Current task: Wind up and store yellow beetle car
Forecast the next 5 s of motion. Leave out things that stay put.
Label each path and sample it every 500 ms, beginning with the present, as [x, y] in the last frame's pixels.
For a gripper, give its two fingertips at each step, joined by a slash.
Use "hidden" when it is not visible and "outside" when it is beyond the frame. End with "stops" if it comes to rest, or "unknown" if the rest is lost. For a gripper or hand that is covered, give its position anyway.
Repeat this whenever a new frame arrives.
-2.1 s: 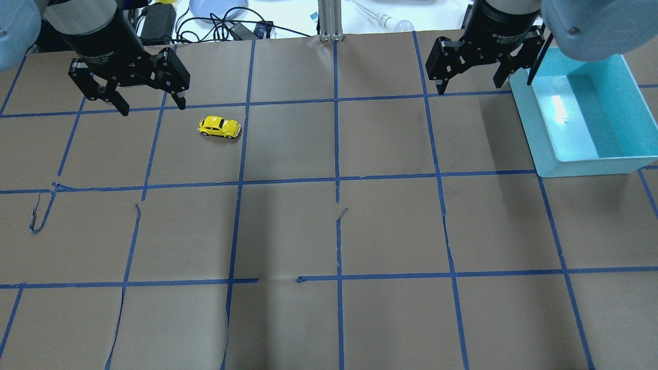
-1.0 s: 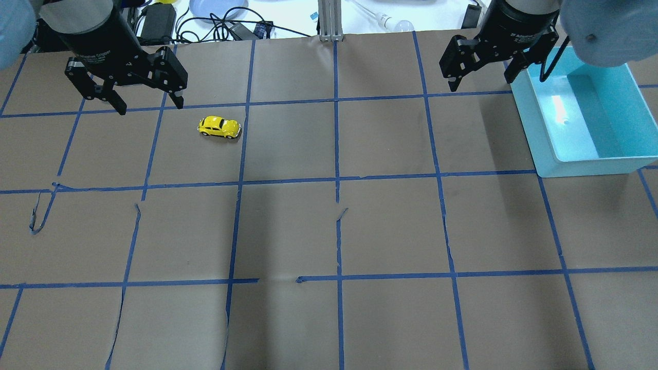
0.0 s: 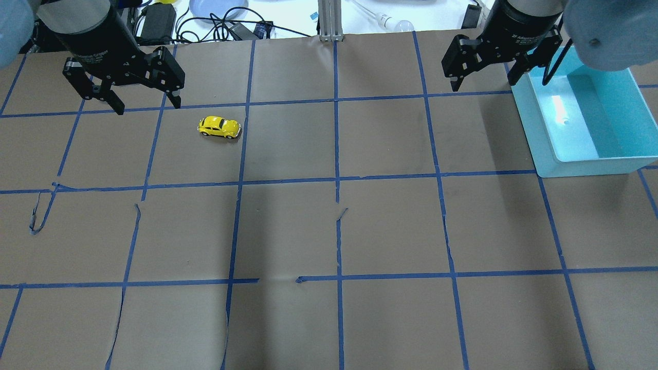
yellow beetle toy car: [219, 127] [219, 127] [219, 127] [219, 127] [219, 127] [219, 127] [219, 127] [219, 127] [219, 127] [228, 119] [241, 117]
robot's left gripper: [126, 112]/[177, 105] [125, 112]/[176, 105] [123, 110]/[174, 102] [142, 99]/[186, 89] [166, 119]/[196, 93] [189, 133]/[205, 103] [201, 131]/[212, 102] [208, 136]/[218, 108] [211, 134]/[219, 112] [219, 124]/[223, 110] [238, 124]/[237, 111]

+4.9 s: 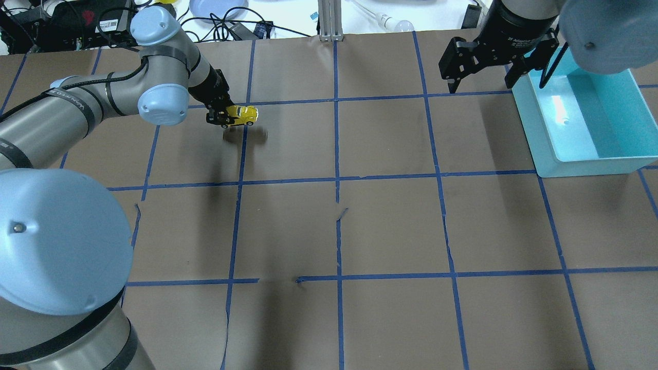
yellow beetle toy car: [237, 116] [250, 119] [266, 121] [260, 123] [248, 124] [234, 126] [219, 127] [203, 128] [187, 129] [184, 129] [235, 128]
robot's left gripper: [232, 122]/[232, 109] [250, 127]/[249, 114] [261, 128]/[261, 115] [261, 131]/[261, 117] [245, 130]/[244, 117] [231, 133]/[231, 120] [217, 134]/[217, 121] [199, 135]/[200, 122] [183, 136]/[184, 123] [173, 136]/[175, 122] [169, 135]/[173, 107]

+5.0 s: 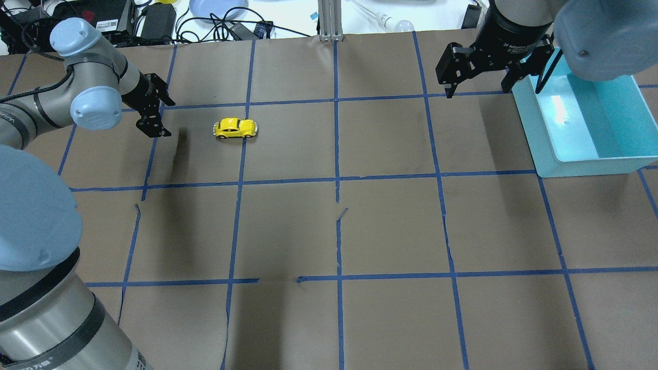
yellow beetle toy car: [235, 128] [388, 128] [489, 128] [488, 128] [488, 128] [488, 128] [488, 128] [488, 128] [488, 128] [492, 120] [497, 108]
robot's left gripper: [169, 135]/[173, 107] [161, 117]/[176, 89] [137, 102]/[169, 79] [95, 82]/[142, 69] [111, 76]/[164, 73] [129, 102]/[181, 102] [132, 117]/[183, 116] [131, 127]/[182, 126] stops
robot's right gripper: [450, 93]/[502, 88] [450, 93]/[502, 88] [450, 93]/[502, 89] [452, 94]/[503, 88] [475, 91]/[516, 69] [509, 97]/[524, 64] [503, 113]/[495, 80] [493, 129]/[480, 99] [492, 133]/[480, 104] [499, 128]/[493, 111] [505, 109]/[502, 96]

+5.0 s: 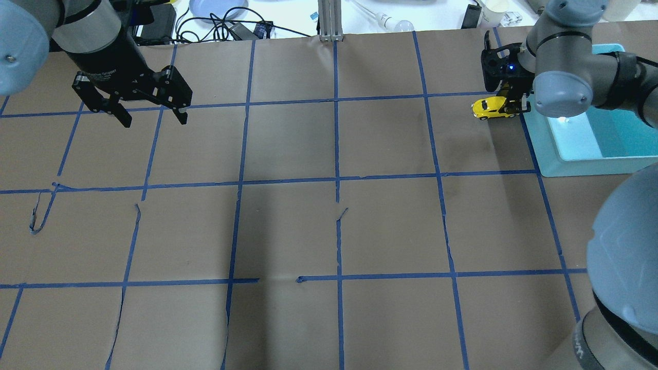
yellow beetle toy car: [497, 108] [540, 89] [572, 83] [582, 101] [574, 117] [572, 125] stops
robot's left gripper: [132, 124]/[183, 121] [132, 123]/[182, 119] [132, 123]/[183, 119] [133, 121]/[183, 117] [132, 118]/[182, 114] [132, 115]/[182, 111] stops
robot's right gripper: [505, 109]/[503, 96] [549, 80]/[549, 66] [603, 92]/[601, 78] [594, 108]/[591, 95] [586, 118]/[583, 105] [599, 111]/[596, 77] [530, 97]/[541, 62] [462, 92]/[495, 65] [452, 93]/[502, 81] [457, 84]/[512, 80] [459, 85]/[515, 81]

